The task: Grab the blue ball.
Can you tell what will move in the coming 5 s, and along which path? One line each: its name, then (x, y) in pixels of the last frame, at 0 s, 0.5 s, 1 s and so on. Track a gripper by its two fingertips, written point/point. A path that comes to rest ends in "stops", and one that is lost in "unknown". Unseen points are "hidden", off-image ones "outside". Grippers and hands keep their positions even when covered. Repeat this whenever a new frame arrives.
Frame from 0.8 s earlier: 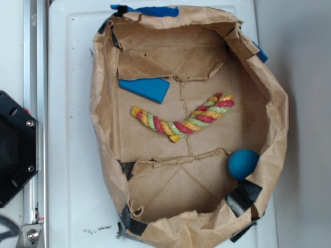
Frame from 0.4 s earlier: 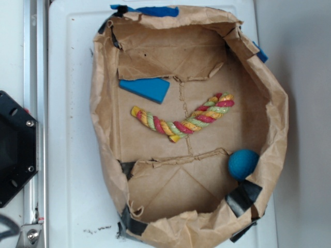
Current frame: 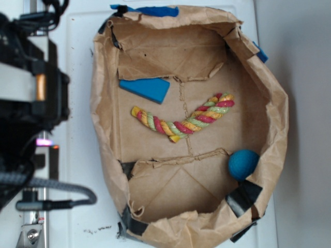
blue ball: (244, 165) (244, 165) (244, 165) (244, 165) (244, 165) (244, 165) (244, 166) (244, 166) (244, 168) (247, 169) (250, 171)
multicolored twisted rope: (185, 121) (185, 121) (185, 121) hidden hidden hidden hidden hidden (200, 127) stops
black robot gripper: (53, 83)/(50, 142) (55, 89)/(43, 146) (76, 81)/(68, 138) (156, 79)/(152, 137) (222, 82)/(216, 142) (218, 91)/(211, 151) (219, 106)/(213, 163) (219, 120)/(215, 175) (227, 132)/(222, 183) (238, 140)/(233, 185) (245, 149)/(240, 185)

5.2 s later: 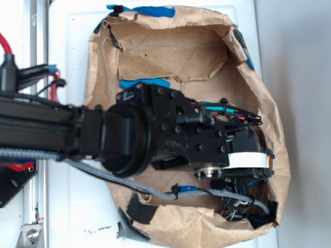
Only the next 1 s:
blue ball: (251, 172) hidden (196, 148)
black robot gripper: (247, 152)/(243, 185) (235, 148)/(230, 181) (194, 129)/(183, 161)

